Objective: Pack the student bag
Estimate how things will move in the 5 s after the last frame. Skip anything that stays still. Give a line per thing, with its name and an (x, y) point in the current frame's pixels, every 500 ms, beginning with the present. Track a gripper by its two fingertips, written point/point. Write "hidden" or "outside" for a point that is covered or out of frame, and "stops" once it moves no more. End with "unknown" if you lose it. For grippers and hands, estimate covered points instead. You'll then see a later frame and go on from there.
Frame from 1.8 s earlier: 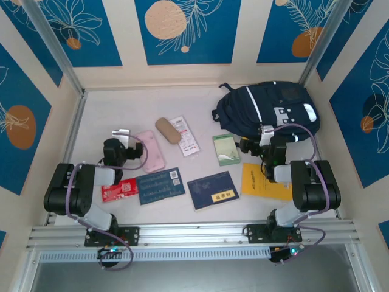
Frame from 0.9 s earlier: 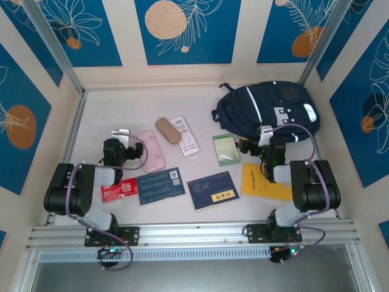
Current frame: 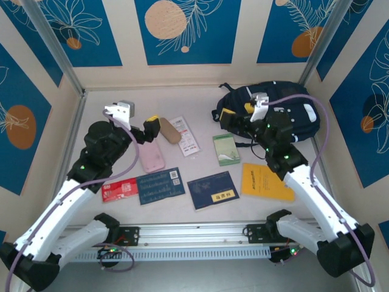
navy backpack: (267, 111) (267, 111) (267, 111) (267, 111) (267, 111) (267, 111) (263, 108) (229, 120) (241, 141) (243, 145) (244, 145)
robot's left gripper: (131, 110)/(155, 115) (145, 147)/(166, 147) (149, 147)/(170, 146) (151, 148)/(171, 147) (149, 146)/(169, 145) (149, 147)/(169, 145) (146, 144)/(166, 143) (141, 142)/(161, 140) stops
robot's right gripper: (225, 110)/(246, 105) (229, 114)/(248, 119) (241, 117)/(262, 120) (235, 111)/(253, 110) (215, 99)/(226, 98) (221, 110)/(222, 110) (220, 88)/(221, 88) (194, 118)/(195, 117) (222, 168)/(243, 156) (222, 145)/(242, 144) (209, 141)/(223, 140)

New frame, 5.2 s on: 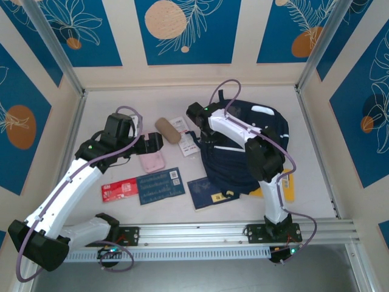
navy backpack: (244, 145) (243, 142) (223, 132) (207, 130) (205, 130) (205, 131) (205, 131) (205, 130) (204, 131) (204, 137) (202, 137)
brown glasses case: (168, 131) (168, 131) (166, 131) (157, 134) hidden hidden hidden hidden hidden hidden (154, 135)
white printed stationery packet: (184, 137) (184, 137) (182, 138) (175, 141) (172, 142) (171, 142) (171, 142) (170, 142) (170, 142) hidden hidden
robot's left gripper: (138, 143)/(159, 140) (137, 143)/(158, 140) (134, 143)/(155, 140) (158, 150)/(172, 155) (173, 146)/(184, 154) (178, 145)/(186, 149) (177, 143)/(185, 147) (181, 143)/(184, 145) (177, 144)/(178, 145) (177, 156)/(178, 156) (186, 168)/(188, 169)
robot's right gripper: (215, 141)/(222, 141) (222, 134)/(223, 134) (207, 122)/(208, 121) (204, 123)/(204, 123) (207, 119)/(207, 119) (207, 118)/(208, 118) (207, 118)/(207, 118) (206, 117)/(206, 117) (206, 119)/(206, 119) (200, 125)/(200, 125) (196, 127)/(196, 127)

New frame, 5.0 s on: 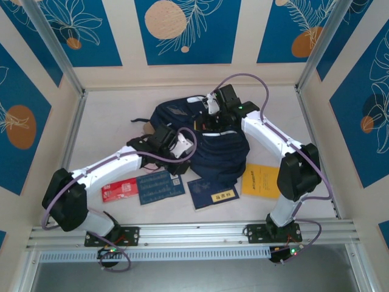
robot's left gripper: (186, 168)/(187, 169) (202, 179)/(205, 181) (190, 164)/(199, 170) (176, 149)/(189, 145) (183, 150)/(192, 144) (183, 149)/(191, 144) (185, 145)/(185, 145) (183, 139)/(183, 139) (183, 137)/(183, 137) (181, 135)/(181, 135) (183, 133)/(183, 133)
robot's right gripper: (196, 127)/(196, 127) (191, 129)/(192, 129) (186, 128)/(198, 129) (212, 130)/(220, 133) (222, 147)/(228, 149) (221, 151)/(227, 153) (211, 160)/(219, 162) (203, 173)/(211, 173) (193, 177)/(201, 176) (189, 176)/(199, 174) (196, 176)/(201, 175)

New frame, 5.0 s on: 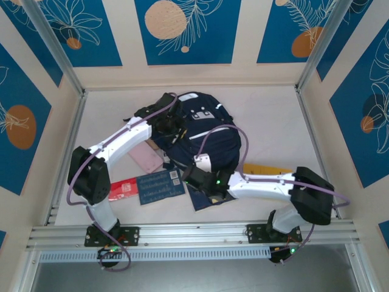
navy backpack: (197, 133) (196, 132) (196, 130) (195, 130) (192, 128) (193, 127) (193, 127) (193, 126) (195, 125) (213, 125) (212, 124)
robot's left gripper: (183, 133)/(183, 133) (183, 131)/(183, 131) (182, 130)/(182, 130) (181, 130)/(181, 130) (178, 129)/(178, 129) (180, 129)/(180, 129) (180, 127)/(180, 127) (182, 124)/(182, 124) (187, 119)/(187, 119) (190, 112)/(195, 110) (168, 145)/(177, 137)
robot's right gripper: (196, 176)/(201, 175) (198, 176)/(206, 175) (197, 171)/(203, 171) (197, 169)/(198, 169) (207, 167)/(207, 167) (212, 166)/(213, 166) (217, 164)/(217, 164) (223, 162)/(223, 162) (227, 160)/(227, 160) (213, 165)/(213, 165) (202, 161)/(202, 161)

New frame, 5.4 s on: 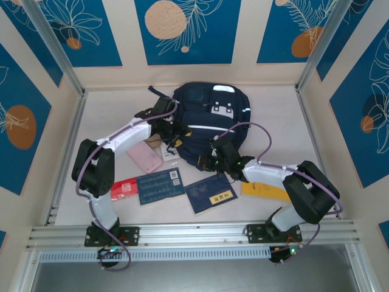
navy backpack: (211, 123) (211, 123) (211, 123) (209, 123) (207, 123) (206, 124) stops
robot's left gripper: (182, 142)/(189, 135) (182, 148)/(188, 143) (188, 146)/(188, 146) (185, 140)/(185, 140) (179, 134)/(179, 134) (176, 121)/(176, 121) (175, 112)/(175, 112) (174, 110)/(174, 110) (174, 109)/(174, 109) (178, 105)/(178, 105) (178, 106)/(178, 106)
robot's right gripper: (200, 161)/(200, 161) (199, 160)/(199, 160) (199, 160)/(200, 160) (204, 162)/(204, 162) (212, 161)/(213, 161) (222, 154)/(222, 154) (233, 146)/(233, 146) (237, 140)/(237, 140) (239, 134)/(241, 135) (217, 126)/(232, 121) (199, 132)/(211, 118)

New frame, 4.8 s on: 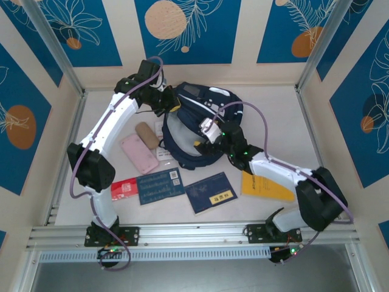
navy backpack: (202, 125) (205, 125) (211, 125) (221, 124) (226, 124) stops
robot's left gripper: (178, 106)/(178, 106) (180, 106)/(180, 106) (200, 95)/(206, 93) (165, 101)/(188, 98) (128, 137)/(148, 126) (130, 150)/(147, 139) (139, 139)/(153, 130) (142, 138)/(156, 129) (143, 138)/(156, 130) (148, 138)/(159, 133) (149, 137)/(159, 132)
robot's right gripper: (197, 141)/(210, 126) (209, 119)/(210, 119) (218, 120)/(219, 119) (238, 116)/(239, 117) (242, 115)/(243, 115) (242, 116)/(243, 116) (242, 116)/(243, 116) (241, 116)/(243, 116) (241, 116)/(243, 116) (241, 116)/(243, 116) (244, 111)/(246, 112)

